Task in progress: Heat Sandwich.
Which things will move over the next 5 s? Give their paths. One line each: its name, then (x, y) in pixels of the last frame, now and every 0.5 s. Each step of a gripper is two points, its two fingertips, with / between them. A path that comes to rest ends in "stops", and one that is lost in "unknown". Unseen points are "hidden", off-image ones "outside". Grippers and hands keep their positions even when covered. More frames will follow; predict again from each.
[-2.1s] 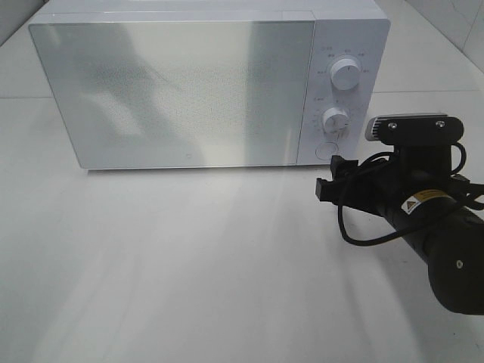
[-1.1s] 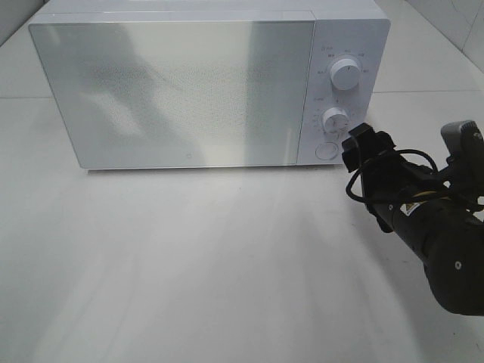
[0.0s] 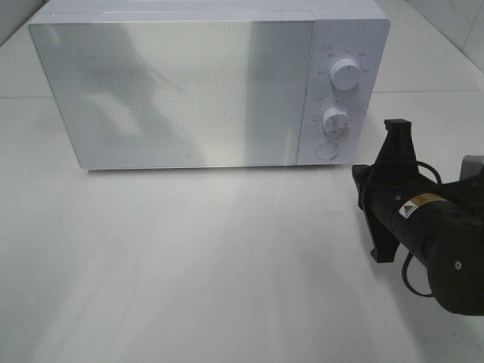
white microwave door: (180, 95) (180, 95) (180, 95) (180, 95) (180, 95) (178, 101) (160, 132) (122, 159) (109, 166) stops
right gripper: (355, 168)/(356, 175) (347, 163)/(348, 170) (339, 158)/(340, 164) (328, 153)/(329, 159) (322, 150)/(323, 157) (321, 148)/(321, 154) (319, 147)/(320, 153) (319, 147)/(320, 153) (319, 147)/(320, 153) (327, 154)/(328, 160) (337, 164)/(338, 169)

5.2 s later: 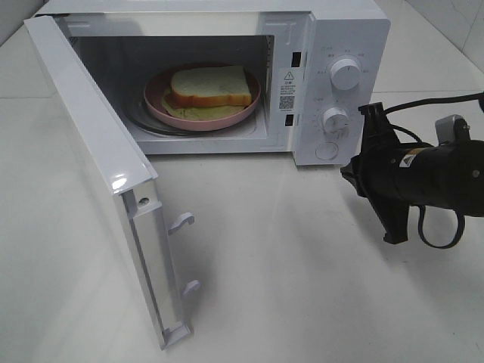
right gripper: (341, 168)/(343, 173) (343, 192)/(346, 197) (337, 197)/(341, 202) (334, 200)/(340, 203) (338, 212)/(346, 217) (347, 222)/(362, 222) (369, 233)/(387, 202) (374, 244)/(391, 212) (344, 210)/(358, 181) (306, 183)/(318, 156) (268, 168)/(276, 142)

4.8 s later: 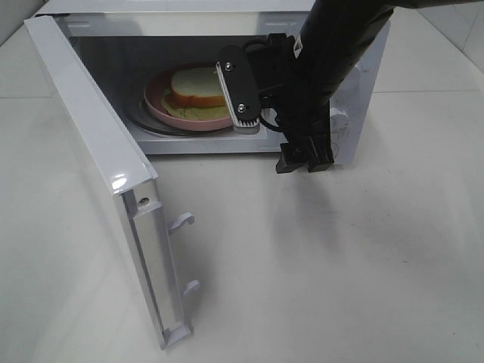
pink plate: (202, 98) (202, 98) (202, 98) (202, 98) (202, 98) (204, 95) (206, 91) (202, 94) (198, 99) (196, 109) (204, 128)
sandwich: (207, 92) (207, 92) (207, 92) (207, 92) (207, 92) (210, 91) (211, 90) (209, 94) (206, 98) (206, 107) (214, 125)
right gripper: (277, 172)/(286, 146) (254, 161)/(261, 136) (231, 151)/(236, 126) (221, 146)/(225, 120) (211, 141)/(214, 115) (212, 131)/(214, 119) (213, 129)/(214, 123) (217, 134)/(219, 127) (221, 140)/(224, 132) (228, 150)/(232, 142) (243, 170)/(247, 162)

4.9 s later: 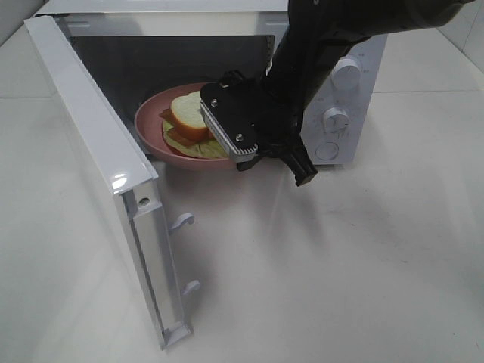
pink plate: (200, 126) (217, 133) (234, 141) (275, 160) (315, 179) (385, 189) (456, 199) (482, 200) (482, 197) (482, 188) (482, 196)
sandwich: (210, 124) (228, 130) (245, 137) (284, 156) (324, 175) (390, 184) (457, 193) hidden hidden hidden hidden
right gripper: (239, 168)/(243, 160) (261, 179)/(264, 171) (282, 191)/(286, 181) (323, 219)/(327, 208) (364, 247)/(368, 235) (414, 256)/(416, 245) (464, 265)/(465, 255) (482, 262)/(482, 252) (482, 251)/(482, 242) (482, 234)/(482, 225) (481, 236)/(482, 227)

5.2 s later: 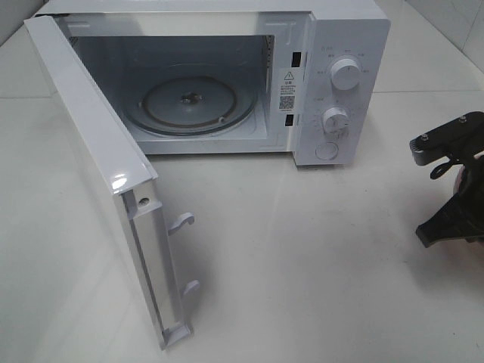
pink plate: (482, 201) (482, 224) stops
right gripper: (479, 239)/(482, 231) (474, 250)/(479, 243) (469, 250)/(475, 243) (451, 240)/(474, 231) (448, 236)/(482, 222) outside outside outside outside outside outside

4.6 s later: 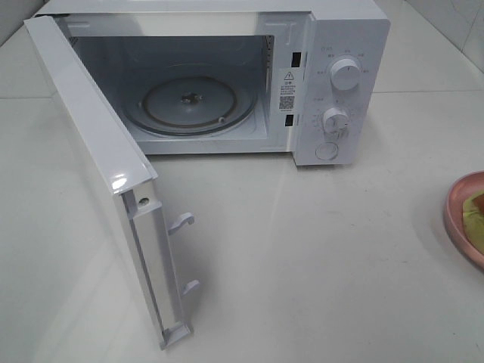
white microwave door: (108, 166) (108, 166) (108, 166) (108, 166) (108, 166) (108, 166) (108, 166) (108, 166) (108, 166) (115, 160) (147, 130)
left gripper: outside outside outside outside outside outside outside outside outside (63, 121)/(69, 124) (122, 111)/(128, 114)

